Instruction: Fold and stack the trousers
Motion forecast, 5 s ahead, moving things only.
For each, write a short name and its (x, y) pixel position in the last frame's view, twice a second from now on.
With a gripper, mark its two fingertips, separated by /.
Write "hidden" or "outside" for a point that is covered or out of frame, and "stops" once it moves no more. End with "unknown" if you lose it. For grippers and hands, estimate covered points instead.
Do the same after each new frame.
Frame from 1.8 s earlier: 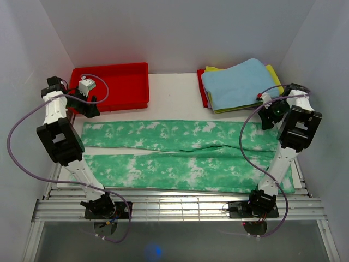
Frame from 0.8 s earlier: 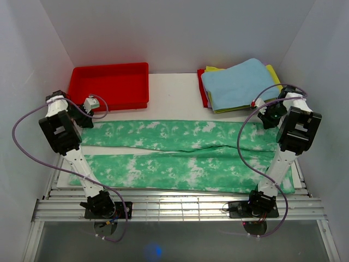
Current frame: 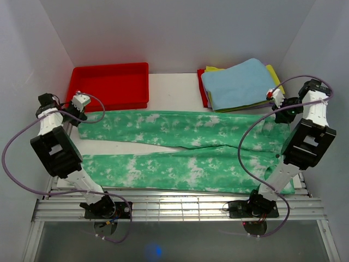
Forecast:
green tie-dye trousers: (187, 153) (183, 165) (184, 170) (185, 155) (188, 150) (191, 154) (195, 156) stops
robot's left gripper: (86, 117)/(86, 117) (71, 144)/(71, 144) (80, 168)/(80, 168) (86, 146)/(86, 146) (74, 126)/(74, 126) (79, 162)/(79, 162) (63, 147)/(72, 154) (65, 149)/(75, 153) (71, 163)/(80, 161) (83, 148)/(83, 148) (87, 157)/(88, 157)
robot's right gripper: (276, 122)/(277, 121) (281, 149)/(282, 149) (271, 180)/(272, 179) (277, 150)/(277, 150) (281, 151)/(281, 151) (274, 176)/(274, 175) (278, 173)/(279, 170) (287, 155)/(294, 145) (270, 154)/(277, 146) (268, 159)/(274, 152) (269, 159)/(275, 153)

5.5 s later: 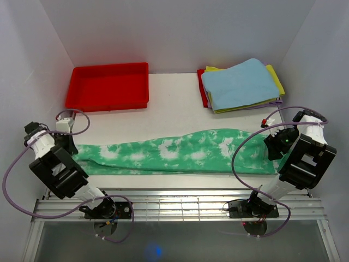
green tie-dye trousers: (193, 154) (194, 154) (195, 154) (195, 154) (195, 154) (195, 154) (195, 154) (196, 153) (198, 153) (201, 154) (204, 155)
robot's left gripper: (78, 151)/(78, 151) (149, 139)/(157, 149) (135, 131)/(146, 140) (131, 137)/(138, 143) (132, 134)/(142, 140) (134, 127)/(139, 138) (146, 134)/(145, 145) (129, 127)/(129, 127) (102, 136)/(103, 139) (95, 115)/(99, 127) (119, 115)/(120, 124)
robot's right gripper: (270, 159)/(275, 153) (270, 159)/(275, 153) (268, 161)/(274, 155) (228, 147)/(230, 141) (203, 171)/(203, 163) (204, 173)/(204, 166) (204, 168)/(204, 168) (214, 152)/(214, 152) (223, 149)/(223, 149) (225, 159)/(225, 159) (227, 166)/(227, 166)

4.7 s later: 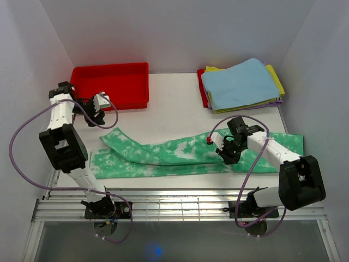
robot's left gripper: (103, 112)/(105, 123) (120, 118)/(120, 127) (122, 128)/(121, 137) (118, 135)/(118, 135) (98, 96)/(98, 96) (97, 120)/(97, 120) (92, 141)/(92, 141) (96, 167)/(96, 167) (78, 144)/(86, 151) (88, 160)/(95, 163) (106, 144)/(111, 146)
robot's right gripper: (226, 163)/(226, 163) (227, 166)/(227, 166) (226, 167)/(226, 167) (226, 160)/(226, 160) (229, 129)/(229, 129) (228, 150)/(228, 150) (225, 159)/(225, 159) (226, 165)/(226, 165) (223, 169)/(223, 169) (219, 171)/(219, 171) (219, 170)/(219, 170)

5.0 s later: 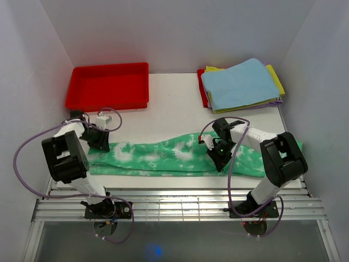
robot's left gripper: (104, 148)/(109, 150) (90, 126)/(100, 127) (85, 147)/(92, 146) (90, 160)/(93, 160) (82, 153)/(87, 154) (95, 165)/(96, 166) (96, 170)/(96, 170) stops
robot's right gripper: (219, 170)/(219, 170) (219, 169)/(219, 169) (219, 168)/(219, 168) (219, 168)/(219, 168) (215, 168)/(218, 164) (196, 131)/(199, 126) (186, 136)/(189, 131) (191, 139)/(195, 132) (222, 168)/(224, 161) (223, 169)/(226, 161) (219, 168)/(221, 161)

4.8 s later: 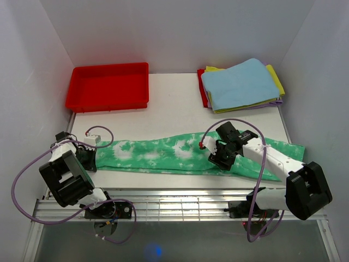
green tie-dye trousers: (203, 155) (203, 155) (202, 155) (203, 156) (203, 157) (203, 157) (203, 157) (201, 156) (189, 155) (187, 155) (185, 155)
robot's left gripper: (96, 170)/(96, 170) (96, 170)/(96, 170) (96, 170)/(96, 170) (95, 168)/(97, 168) (86, 150)/(94, 150) (87, 162)/(97, 159) (89, 160)/(96, 158) (89, 158)/(89, 158) (74, 158)/(74, 158) (70, 159)/(70, 159) (70, 159)/(70, 159)
robot's right gripper: (221, 169)/(223, 161) (219, 170)/(220, 164) (223, 167)/(223, 167) (223, 174)/(223, 174) (223, 174)/(223, 174) (223, 174)/(223, 174) (223, 174)/(223, 174) (219, 167)/(226, 155) (263, 156)/(276, 152) (272, 172)/(284, 174) (265, 176)/(272, 179)

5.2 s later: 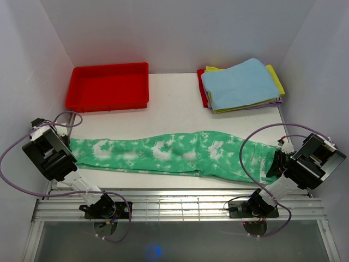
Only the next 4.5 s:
robot's left gripper: (71, 159)/(71, 159) (71, 159)/(71, 159) (71, 159)/(71, 159) (68, 138)/(81, 139) (117, 121)/(126, 128) (125, 132)/(132, 135) (106, 149)/(113, 150) (110, 121)/(121, 126) (114, 110)/(127, 115) (129, 109)/(139, 113)
robot's right gripper: (267, 176)/(269, 177) (275, 163)/(275, 163) (274, 171)/(276, 171) (265, 144)/(277, 140) (220, 123)/(226, 118) (214, 133)/(214, 133) (223, 131)/(223, 131) (214, 135)/(220, 124) (213, 135)/(213, 134) (213, 148)/(213, 148)

